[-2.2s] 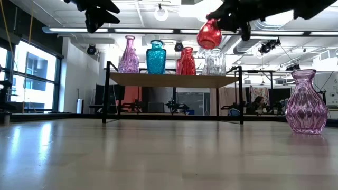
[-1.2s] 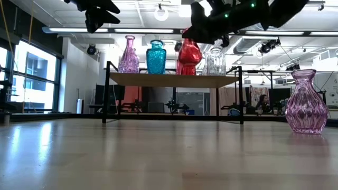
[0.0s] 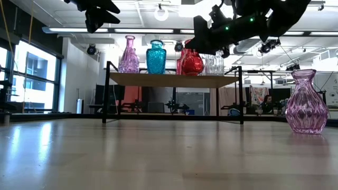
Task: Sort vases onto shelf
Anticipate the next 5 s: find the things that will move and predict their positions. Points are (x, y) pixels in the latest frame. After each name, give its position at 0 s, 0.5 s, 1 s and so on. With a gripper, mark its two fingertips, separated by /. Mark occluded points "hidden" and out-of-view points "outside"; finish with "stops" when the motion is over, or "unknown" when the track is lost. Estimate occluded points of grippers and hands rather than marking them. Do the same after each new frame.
robot's right gripper: (186, 47)/(189, 49) (187, 47)/(191, 50) (186, 47)/(191, 49) (185, 49)/(191, 51) (187, 51)/(193, 53) (186, 51)/(192, 53) (185, 52)/(191, 54) (184, 53)/(192, 56) (183, 52)/(194, 56) (183, 50)/(193, 53) (183, 48)/(193, 51)

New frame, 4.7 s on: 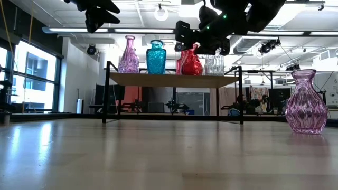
robot's right gripper: (183, 49)/(193, 52) (183, 47)/(193, 50) (182, 45)/(192, 49) (181, 45)/(191, 49) (182, 42)/(193, 46) (190, 17)/(200, 22) (199, 22)/(208, 30) (204, 31)/(210, 40) (204, 34)/(211, 43) (205, 39)/(212, 47) (207, 41)/(214, 49)

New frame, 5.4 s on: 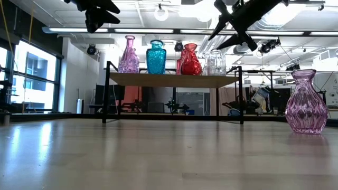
robot's left gripper: (120, 23)/(120, 15) (120, 23)/(120, 15) (120, 23)/(120, 15) (120, 23)/(120, 15) (120, 23)/(120, 15) (120, 23)/(120, 15) (120, 23)/(120, 15) (120, 22)/(120, 14) (111, 43)/(113, 37) (109, 65)/(111, 62) (109, 68)/(112, 65)
robot's right gripper: (208, 41)/(215, 49) (213, 25)/(218, 34) (233, 7)/(233, 18) (251, 23)/(246, 33) (256, 44)/(251, 52) (256, 49)/(251, 57) stops

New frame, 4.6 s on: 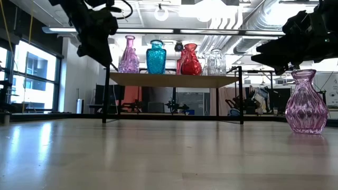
robot's left gripper: (109, 67)/(111, 63) (109, 68)/(112, 65) (109, 72)/(113, 70) (111, 75)/(114, 73) (110, 76)/(113, 73) (106, 57)/(108, 52) (90, 45)/(93, 38) (54, 40)/(56, 30) outside outside outside

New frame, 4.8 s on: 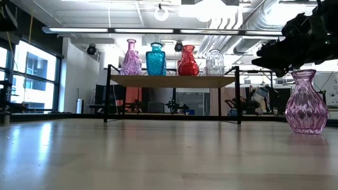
square blue glass vase: hidden hidden hidden hidden hidden hidden hidden hidden (43, 51) (86, 61) (118, 56)
robot's left gripper: outside outside outside outside outside outside outside outside (56, 29)/(56, 29) (90, 44)/(90, 44) (121, 39)/(121, 39)

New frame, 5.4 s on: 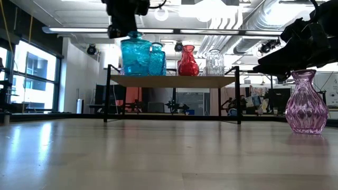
square blue glass vase: (136, 55) (146, 53) (154, 59) (155, 60) stops
robot's left gripper: (135, 39)/(135, 39) (145, 38)/(145, 38) (152, 44)/(153, 44) (153, 45)/(154, 45) (152, 47)/(152, 47) (153, 46)/(154, 46) (154, 46)/(154, 45) (153, 47)/(154, 46) stops

